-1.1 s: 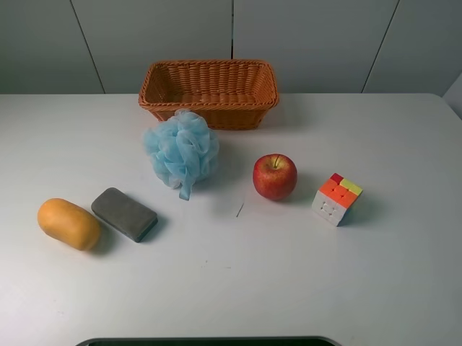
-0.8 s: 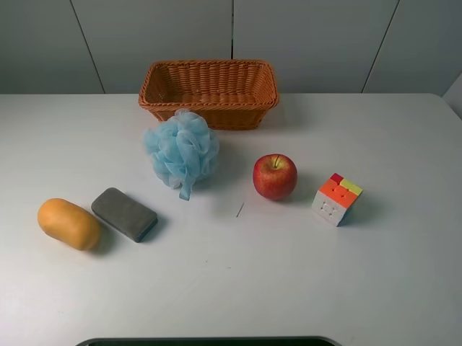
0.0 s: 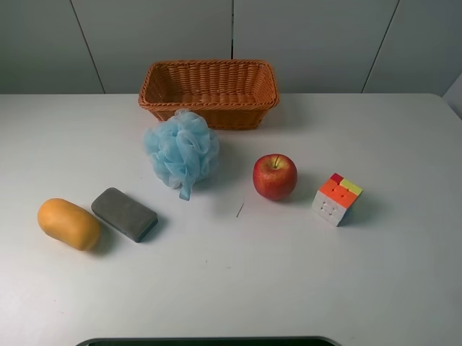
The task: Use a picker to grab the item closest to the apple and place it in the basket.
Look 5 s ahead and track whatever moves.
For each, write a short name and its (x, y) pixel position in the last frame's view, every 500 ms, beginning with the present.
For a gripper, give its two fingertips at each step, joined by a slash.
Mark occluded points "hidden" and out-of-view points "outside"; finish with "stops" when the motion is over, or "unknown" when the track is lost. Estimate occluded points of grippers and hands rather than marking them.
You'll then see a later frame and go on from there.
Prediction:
multicolored Rubik's cube: (336, 199) (336, 199) (336, 199) (336, 199) (336, 199) (336, 199) (338, 192) (341, 185) (343, 177) (344, 111) (310, 42)
black robot gripper: outside outside (426, 161)/(459, 160) (363, 181)/(417, 177) (343, 193)/(383, 187) (331, 203)/(365, 197) (330, 199)/(362, 193) (330, 194)/(361, 187) (330, 188)/(360, 180) (328, 123)/(362, 115) (293, 53)/(326, 47)

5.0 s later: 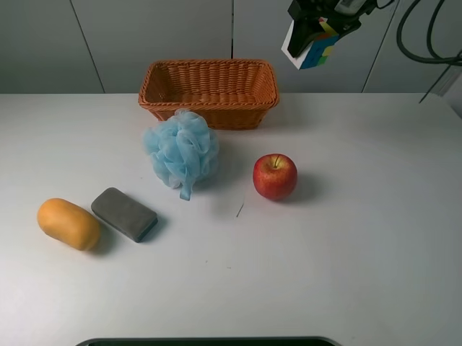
multicolored Rubik's cube: (310, 42) (261, 38) (246, 56) (237, 73) (219, 88) (217, 89) stops
black robot gripper: (293, 53)/(326, 47) (246, 43)/(273, 42) (233, 60)/(257, 59) (227, 72)/(252, 71) (225, 66)/(263, 64) (255, 51)/(298, 44) (284, 36)/(333, 25) (342, 55)/(399, 42) (423, 139)/(461, 133) (460, 205)/(461, 205) outside

